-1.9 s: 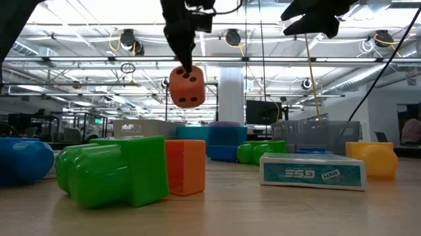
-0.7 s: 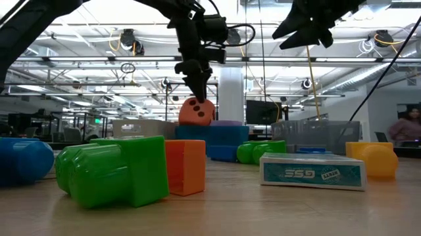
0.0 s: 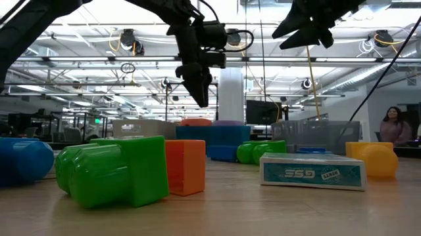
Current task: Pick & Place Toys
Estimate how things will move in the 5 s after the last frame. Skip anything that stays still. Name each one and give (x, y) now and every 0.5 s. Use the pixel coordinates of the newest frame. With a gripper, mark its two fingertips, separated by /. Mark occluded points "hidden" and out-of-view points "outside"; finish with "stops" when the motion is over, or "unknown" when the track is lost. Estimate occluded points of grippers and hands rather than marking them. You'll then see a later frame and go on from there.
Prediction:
green toy block: (262, 153) (262, 153) (262, 153) (262, 153) (262, 153) (262, 153) (263, 153) (247, 103) (198, 56) (90, 136) (71, 139)
robot's left gripper: (206, 106)/(202, 106) (220, 82)/(223, 74) (207, 32)/(207, 14) outside outside outside outside outside (185, 0)/outside (198, 1)/outside outside
robot's right gripper: (272, 35)/(280, 46) (271, 32)/(278, 43) outside/(263, 13) outside/(255, 21) (260, 72)/(268, 91) (255, 127)/(268, 138) (248, 137)/(261, 146) (247, 113)/(251, 118) (229, 0)/(230, 6) outside outside

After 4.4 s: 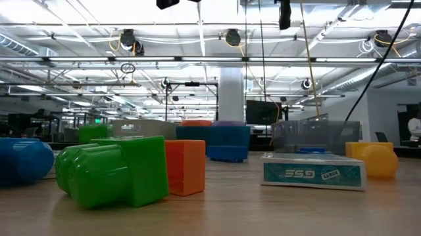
green toy block: (94, 135) (75, 138) (56, 141) (37, 144) stops
blue toy block: (227, 153) (227, 153) (227, 153) (227, 153) (232, 153) (237, 152) (241, 152) (244, 152) (231, 117) (209, 33) hidden
robot's left gripper: (198, 1)/outside outside outside outside outside outside outside outside (154, 2)/outside (169, 2)/outside (200, 6)/outside
robot's right gripper: outside outside outside outside (215, 93)/(227, 103) (197, 122)/(222, 138) (208, 132)/(228, 143) (227, 138)/(239, 145) (229, 134)/(232, 137) (203, 18)/(206, 27) outside

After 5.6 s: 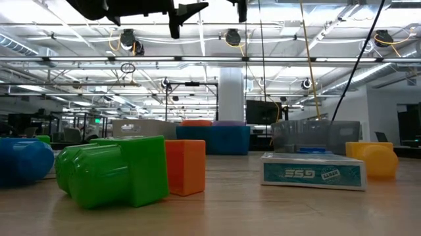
robot's left gripper: (208, 3)/outside (209, 3)/outside outside outside outside (172, 36)/(172, 29) (152, 98)/(154, 95) (149, 125)/(150, 123) (150, 126)/(153, 123) (176, 79)/(181, 73) (191, 24)/(192, 11)
robot's right gripper: outside outside outside outside outside outside (210, 7)/(213, 18) (214, 18)/(218, 29) (215, 19)/(218, 29) outside outside

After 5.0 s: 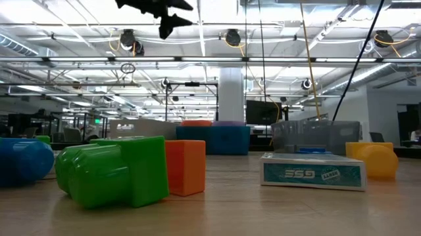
robot's left gripper: (191, 24)/(192, 11) (194, 2)/outside (202, 4)/outside (206, 14)/outside outside outside outside outside outside outside outside
robot's right gripper: outside outside outside outside (249, 18)/(254, 24) (282, 11)/(281, 24) (312, 2)/(306, 20) (293, 57)/(286, 67) (302, 97)/(285, 107) (312, 131)/(291, 134) (324, 152)/(304, 149)

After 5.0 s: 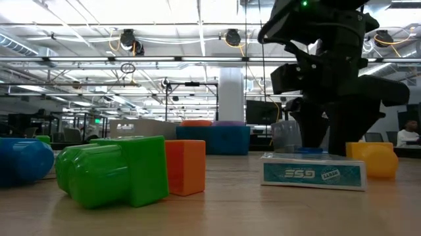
flat blue toy: (311, 155) (311, 154) (310, 153) (310, 155) (310, 155) (310, 155) (311, 155) (316, 154) (322, 154) (306, 130) (267, 50)
robot's right gripper: (324, 152)/(304, 149) (310, 148)/(295, 147) (311, 147)/(299, 147) (304, 130)/(294, 132) (286, 116)/(288, 121) (287, 119)/(300, 129) (289, 134)/(310, 149) (306, 151)/(325, 161) (325, 161)/(335, 165) (303, 133)/(312, 139) (256, 46)/(261, 60)

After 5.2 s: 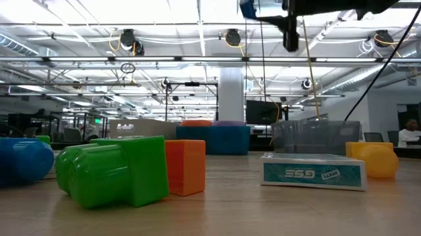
flat blue toy: (248, 8) hidden hidden hidden hidden hidden hidden hidden (185, 28) (162, 66) hidden
robot's left gripper: outside outside outside outside outside outside outside outside (180, 37)/(187, 29) (147, 89)/(155, 88) (130, 106)/(138, 107)
robot's right gripper: (248, 6)/(249, 21) outside outside outside outside outside outside outside outside/(253, 11) (253, 17)/(255, 35) (255, 24)/(257, 41)

